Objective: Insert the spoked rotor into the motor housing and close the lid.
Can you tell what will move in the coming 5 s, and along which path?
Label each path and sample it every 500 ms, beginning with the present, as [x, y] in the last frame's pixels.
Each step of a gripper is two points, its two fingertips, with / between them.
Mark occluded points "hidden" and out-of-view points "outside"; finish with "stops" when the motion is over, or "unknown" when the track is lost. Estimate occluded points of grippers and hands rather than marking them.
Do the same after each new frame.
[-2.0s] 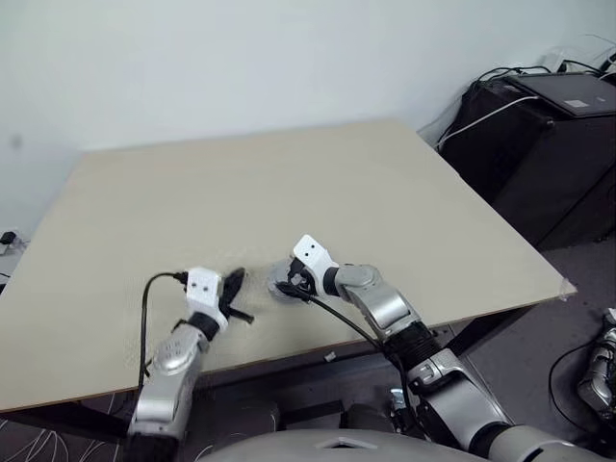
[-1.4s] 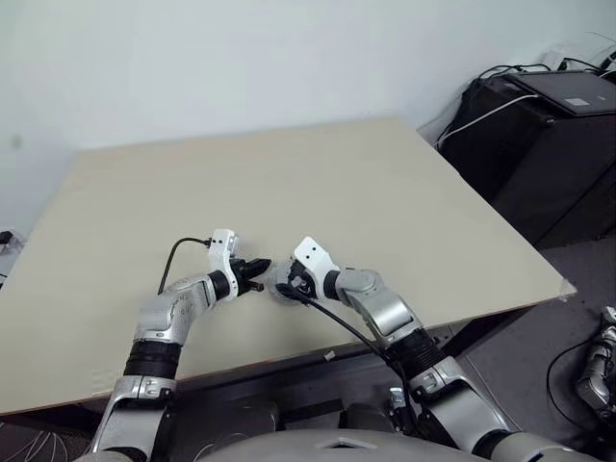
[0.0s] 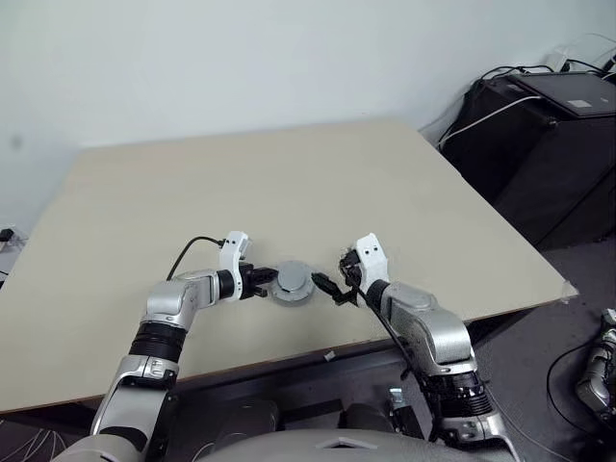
gray round motor housing: [292, 285] [292, 285] [292, 285] [291, 285] [287, 286] [285, 289] [285, 289] [285, 288] [285, 288] [288, 287] [290, 271]
gray round lid: [292, 280] [292, 280] [292, 280] [291, 280] [287, 281] [285, 284] [285, 283] [284, 282] [284, 282] [287, 281] [289, 264]
left gripper: [279, 272]/[272, 279] [279, 272]/[272, 279] [278, 272]/[272, 279] [278, 272]/[271, 279] [273, 272]/[268, 280] [273, 272]/[268, 280] [274, 273]/[268, 281] [272, 274]/[267, 281] [270, 274]/[266, 281] [262, 257]/[259, 265] [254, 269]/[252, 279]
right gripper: [312, 274]/[346, 253] [305, 266]/[326, 266] [298, 263]/[308, 279] [290, 273]/[301, 288] [292, 273]/[305, 292] [282, 282]/[296, 299] [284, 275]/[299, 293] [292, 274]/[303, 288] [295, 278]/[302, 289] [299, 276]/[306, 288] [304, 261]/[311, 274]

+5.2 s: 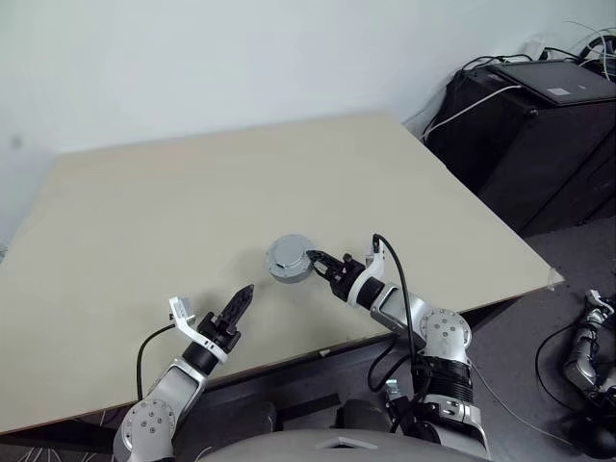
gray round motor housing: [291, 261] [274, 266] [256, 281] [250, 293] [248, 296] [242, 291] [223, 275] [194, 253] [191, 242] [192, 248] [191, 257]
gray round lid: [290, 254] [272, 259] [254, 275] [249, 287] [247, 291] [241, 285] [222, 270] [193, 248] [190, 238] [191, 244] [190, 252]
left gripper: [253, 284]/[251, 295] [251, 273]/[256, 291] [248, 277]/[254, 298] [248, 274]/[251, 295] [245, 276]/[247, 292] [240, 273]/[242, 286] [221, 259]/[223, 272] [192, 239]/[194, 252] [190, 228]/[192, 240] [191, 232]/[193, 245] [193, 247]/[194, 260]
right gripper: [306, 252]/[312, 265] [290, 256]/[297, 268] [273, 269]/[281, 281] [267, 280]/[275, 293] [265, 283]/[273, 296] [267, 277]/[278, 293] [280, 277]/[298, 284] [300, 293]/[327, 269] [302, 300]/[329, 275] stops

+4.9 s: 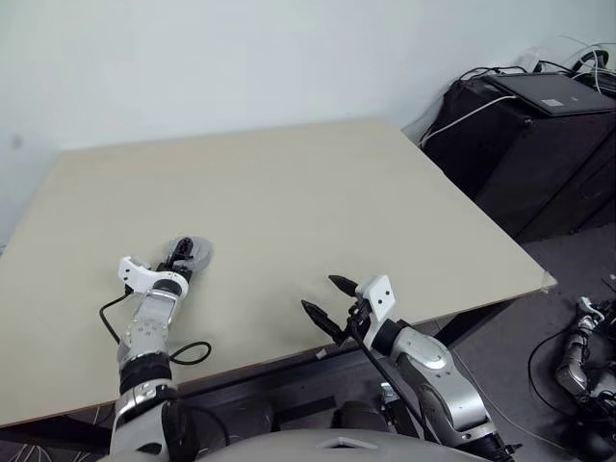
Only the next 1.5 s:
left gripper: [188, 238]/[190, 251] [215, 282]/[212, 294] [215, 281]/[233, 293] [215, 279]/[255, 292]
right gripper: [301, 300]/[328, 276] [300, 301]/[327, 277] [316, 300]/[346, 278] [331, 299]/[364, 279]

